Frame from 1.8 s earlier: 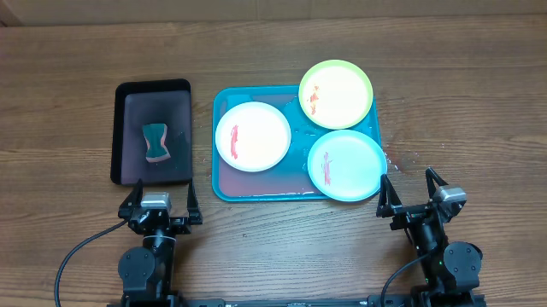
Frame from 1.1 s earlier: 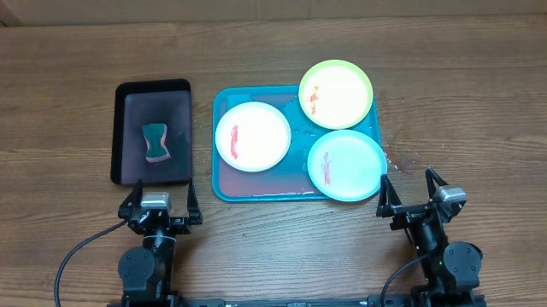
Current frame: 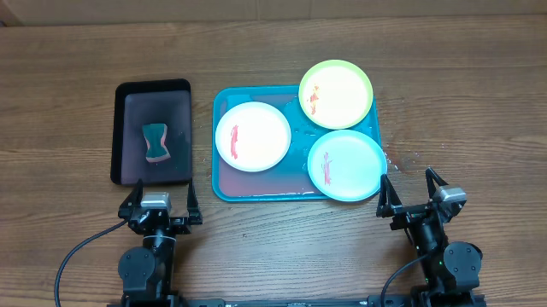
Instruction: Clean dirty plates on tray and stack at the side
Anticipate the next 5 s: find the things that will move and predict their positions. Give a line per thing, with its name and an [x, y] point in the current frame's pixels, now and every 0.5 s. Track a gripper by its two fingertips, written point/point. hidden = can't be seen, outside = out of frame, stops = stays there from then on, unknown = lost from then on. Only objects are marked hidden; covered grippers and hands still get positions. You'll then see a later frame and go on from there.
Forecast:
robot's left gripper: [143, 182]/[190, 180] [143, 182]/[190, 180] [143, 182]/[190, 180] [143, 182]/[190, 180] [136, 180]/[185, 179] [127, 179]/[179, 177] [126, 178]/[178, 175] [125, 184]/[177, 180] [117, 169]/[171, 164] [136, 165]/[185, 163] [148, 169]/[192, 158]
robot's right gripper: [384, 177]/[426, 173] [384, 177]/[426, 173] [384, 177]/[426, 173] [384, 177]/[426, 173] [384, 177]/[426, 173] [385, 176]/[427, 172] [385, 176]/[427, 172] [394, 175]/[439, 171] [394, 144]/[441, 143] [359, 108]/[400, 109] [304, 114]/[340, 114]

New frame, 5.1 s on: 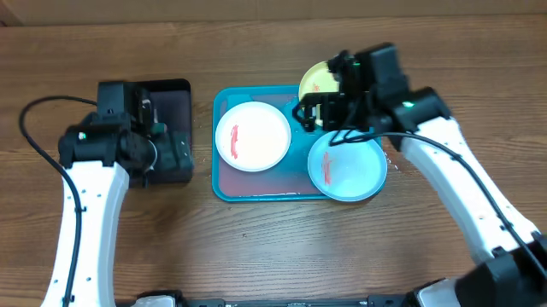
green and pink sponge: [156, 142] [156, 142] [156, 143] [156, 143] [187, 122] [221, 110] [234, 135] [233, 143] stops
robot's left gripper: [137, 168]/[183, 154] [140, 146]/[175, 135] [151, 145]/[164, 142] [156, 144]/[156, 144] [164, 98]/[165, 98] [222, 108]/[222, 108] [237, 131]/[237, 131] [216, 146]/[241, 144] [223, 120]/[240, 119] [234, 135]/[238, 135] [228, 138]/[234, 138]
robot's right gripper: [296, 119]/[334, 118] [294, 121]/[329, 121] [298, 122]/[328, 123] [301, 122]/[326, 123] [299, 131]/[319, 133] [288, 135]/[300, 136] [287, 142]/[288, 142] stops

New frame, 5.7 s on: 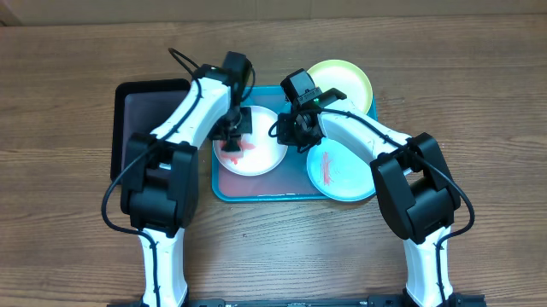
green and pink sponge: [232, 139] [241, 153] [240, 134] [238, 142] [243, 133] [241, 139] [239, 135] [239, 144] [243, 135] [251, 137] [246, 140]
robot's left gripper: [232, 138]/[232, 138] [242, 152]/[242, 152] [239, 129]/[239, 129] [249, 140]/[249, 140] [227, 137]/[228, 137] [246, 130]/[246, 130] [240, 134]/[240, 134] [234, 137]/[235, 137] [247, 127]/[247, 127] [251, 139]/[251, 139] [242, 134]/[242, 134]

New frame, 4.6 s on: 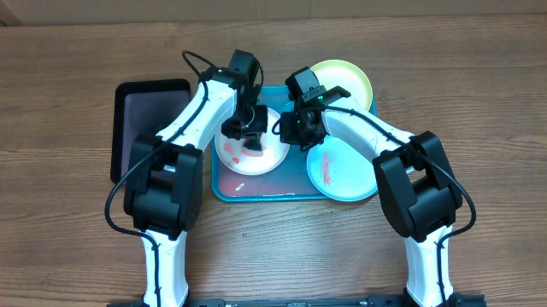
green and pink sponge: [253, 138] [244, 140] [244, 142] [242, 143] [229, 141] [211, 120] [196, 103] stops
white plate: [252, 140] [251, 141] [251, 143] [251, 144] [251, 140] [268, 129] [281, 121] [282, 122] [282, 123] [282, 126] [276, 134]
robot's left gripper: [256, 135]/[256, 135] [243, 138]/[244, 137] [263, 126]/[263, 126] [249, 144]/[249, 144] [228, 139]/[228, 139] [223, 103]/[223, 103] [194, 98]/[195, 98] stops
robot's right gripper: [291, 141]/[291, 141] [291, 142]/[291, 142] [291, 142]/[291, 142] [290, 143]/[290, 143] [290, 143]/[290, 143] [298, 146]/[298, 146] [323, 120]/[323, 120] [319, 110]/[319, 110] [313, 117]/[313, 117] [320, 150]/[320, 150] [292, 149]/[311, 153]

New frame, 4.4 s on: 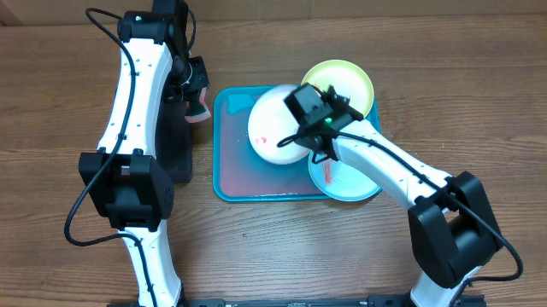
green and pink sponge: [196, 103] [198, 103] [200, 103] [204, 102] [213, 104] [221, 116] [229, 134] [237, 138] [244, 142] [247, 145] [249, 149]
white plate: [283, 125] [277, 132] [271, 140] [263, 147] [252, 147] [252, 139] stops
robot's left gripper: [194, 98]/[195, 98] [194, 98]/[195, 98] [198, 97]/[199, 97] [201, 97]/[201, 97] [211, 96]/[211, 96] [236, 117]/[236, 117] [226, 130]/[226, 130] [249, 125]/[249, 125] [241, 138]/[241, 138] [257, 121]/[257, 121] [242, 149]/[243, 149]
robot's right gripper: [322, 140]/[322, 140] [293, 152]/[311, 159] [299, 138]/[317, 136] [297, 139]/[298, 139] [289, 144]/[289, 144] [292, 146]/[292, 146] stops

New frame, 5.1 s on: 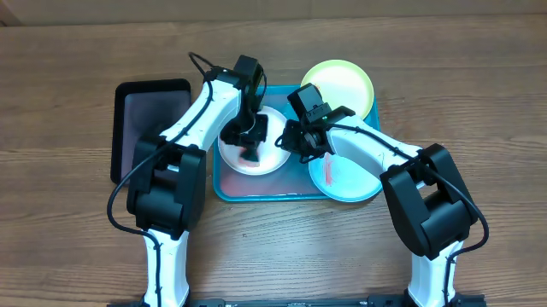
green and pink sponge: [250, 149] [239, 136] [227, 124] [217, 118] [207, 116] [197, 114] [198, 114] [201, 114] [205, 112] [214, 110] [219, 109]
white plate: [255, 141] [256, 142] [258, 144] [264, 134] [274, 115] [283, 96] [291, 115] [371, 104] [421, 129] stops
robot's left gripper: [254, 146]/[254, 146] [238, 125]/[238, 125] [225, 132]/[225, 132] [201, 111]/[201, 111] [195, 107]/[196, 107] [196, 108]/[196, 108] [196, 108]/[196, 108] [200, 108]/[201, 108] [204, 107]/[204, 106] [214, 104]/[214, 104] [219, 102]/[219, 102]
robot's right gripper: [294, 147]/[294, 147] [294, 147]/[294, 147] [293, 149]/[293, 149] [315, 136]/[315, 136] [319, 116]/[319, 116] [315, 109]/[315, 109] [318, 131]/[318, 131] [425, 121]/[425, 121] [450, 154]/[451, 155] [436, 148]/[450, 163] [382, 162]/[400, 170]

